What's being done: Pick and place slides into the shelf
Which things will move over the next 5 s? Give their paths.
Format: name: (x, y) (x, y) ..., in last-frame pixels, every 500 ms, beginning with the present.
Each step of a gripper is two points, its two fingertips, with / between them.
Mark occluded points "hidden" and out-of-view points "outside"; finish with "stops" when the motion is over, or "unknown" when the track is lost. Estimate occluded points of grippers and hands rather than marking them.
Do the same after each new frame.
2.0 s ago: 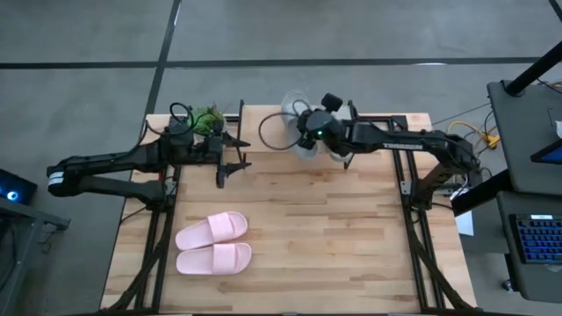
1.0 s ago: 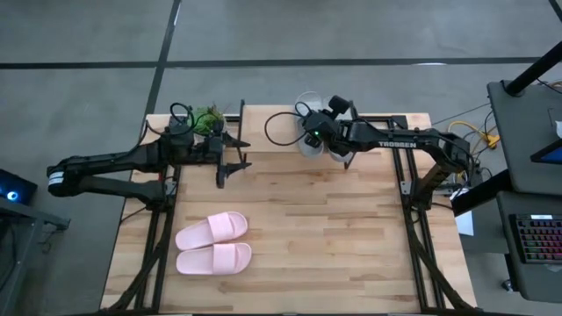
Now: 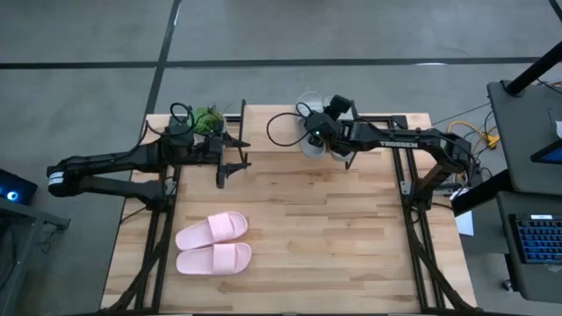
robot's right gripper: (320, 113)/(323, 107) (319, 115)/(324, 108) (319, 118)/(325, 110) (309, 131)/(310, 121) (310, 125)/(308, 116) (312, 119)/(311, 113) (312, 116)/(312, 116) (313, 112)/(313, 112) (314, 113)/(314, 113) (315, 118)/(316, 112) (313, 124)/(315, 112)

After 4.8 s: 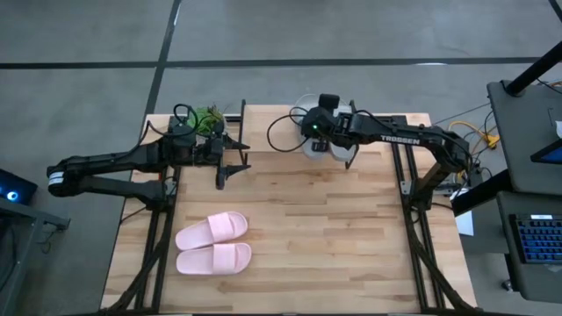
robot's left gripper: (248, 147)/(250, 163) (248, 147)/(250, 163) (248, 146)/(250, 163) (248, 145)/(250, 161) (248, 143)/(250, 159) (240, 155)/(244, 167) (219, 176)/(228, 181) (217, 199)/(228, 201) (210, 216)/(222, 217) (211, 228)/(224, 228) (216, 227)/(229, 227)
robot's right gripper: (314, 122)/(316, 112) (308, 136)/(311, 124) (318, 179)/(320, 167) (315, 178)/(316, 175) (342, 168)/(342, 168) (345, 171)/(345, 171) (347, 162)/(349, 159) (348, 161)/(351, 154) stops

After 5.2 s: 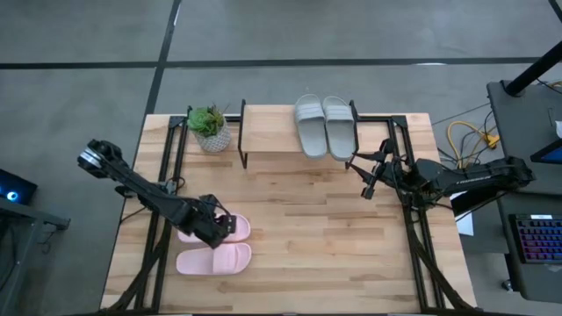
pink slide sandal: (214, 229) (215, 228) (216, 219) (224, 207) (230, 208) (235, 208) (241, 208) (245, 210) (248, 209) (252, 191) (267, 163)
robot's left gripper: (217, 225)/(229, 226) (224, 227)/(228, 228) (231, 221)/(231, 221) (237, 209)/(237, 209) (240, 211)/(240, 211) (244, 210)/(244, 210) (251, 212)/(251, 212) (254, 217)/(254, 217) (255, 213)/(255, 214) (247, 187)/(252, 201) (223, 159)/(229, 175)
robot's right gripper: (347, 162)/(350, 154) (347, 162)/(350, 154) (346, 174)/(348, 165) (336, 194)/(337, 183) (303, 210)/(300, 201) (281, 221)/(277, 218) (277, 221)/(271, 218) (276, 221)/(273, 220) (275, 221)/(275, 220) (277, 210)/(277, 209) (286, 188)/(286, 188)

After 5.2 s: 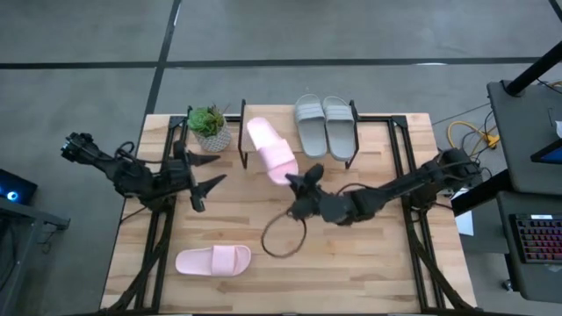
pink slide sandal: (273, 152) (278, 131) (282, 128) (283, 128) stops
robot's left gripper: (219, 156)/(225, 172) (220, 159)/(226, 175) (219, 157)/(225, 173) (217, 157)/(223, 173) (217, 157)/(224, 173) (218, 158)/(224, 173) (218, 158)/(224, 173) (218, 158)/(224, 174) (218, 159)/(224, 174) (222, 178)/(225, 191) (214, 209)/(221, 217)
robot's right gripper: (285, 177)/(286, 176) (286, 150)/(286, 150) (281, 149)/(281, 148) (284, 150)/(284, 150) (286, 152)/(286, 150) (285, 157)/(287, 150) (285, 161)/(286, 150) (286, 163)/(288, 151) (286, 166)/(289, 153) (298, 170)/(302, 156) (302, 173)/(306, 160)

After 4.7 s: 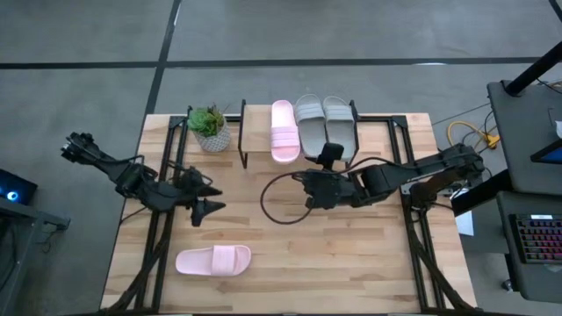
pink slide sandal: (214, 261) (214, 261) (214, 261) (214, 261) (216, 262) (217, 262) (219, 248) (220, 231) (222, 232) (223, 233) (227, 230)
robot's left gripper: (222, 192)/(225, 203) (212, 218)/(220, 225) (206, 239)/(216, 244) (214, 255)/(224, 260) (220, 260)/(229, 264) (225, 263)/(226, 264) (226, 252)/(226, 252) (227, 232)/(227, 232) (229, 233)/(229, 233) (230, 234)/(230, 234) (234, 230)/(234, 230)
robot's right gripper: (301, 172)/(306, 158) (302, 173)/(306, 160) (302, 173)/(306, 160) (303, 173)/(306, 160) (303, 173)/(306, 160) (304, 174)/(307, 161) (297, 193)/(297, 179) (289, 232)/(284, 224) (274, 236)/(267, 233) (266, 237)/(259, 235) (264, 237)/(257, 234)

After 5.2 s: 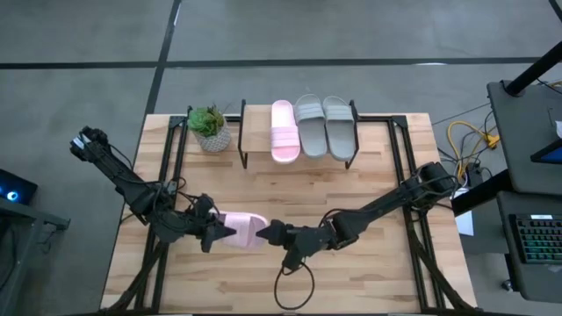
pink slide sandal: (228, 229) (229, 233) (231, 229) (238, 213) (246, 196) (252, 189) (253, 186) (251, 183) (249, 187) stops
robot's left gripper: (235, 231)/(235, 231) (237, 235)/(237, 235) (237, 234)/(237, 234) (236, 211)/(237, 224) (230, 196)/(231, 214) (229, 185)/(233, 200) (229, 180)/(235, 193) (231, 181)/(236, 194) (232, 176)/(238, 189) (235, 182)/(236, 185) (233, 181)/(234, 184)
robot's right gripper: (264, 235)/(257, 233) (262, 233)/(256, 230) (260, 232)/(260, 231) (263, 220)/(263, 220) (272, 208)/(271, 208) (278, 203)/(277, 202) (275, 204)/(275, 203) (275, 200)/(275, 199) (273, 203)/(273, 202) (273, 203)/(273, 202) (277, 209)/(277, 201)

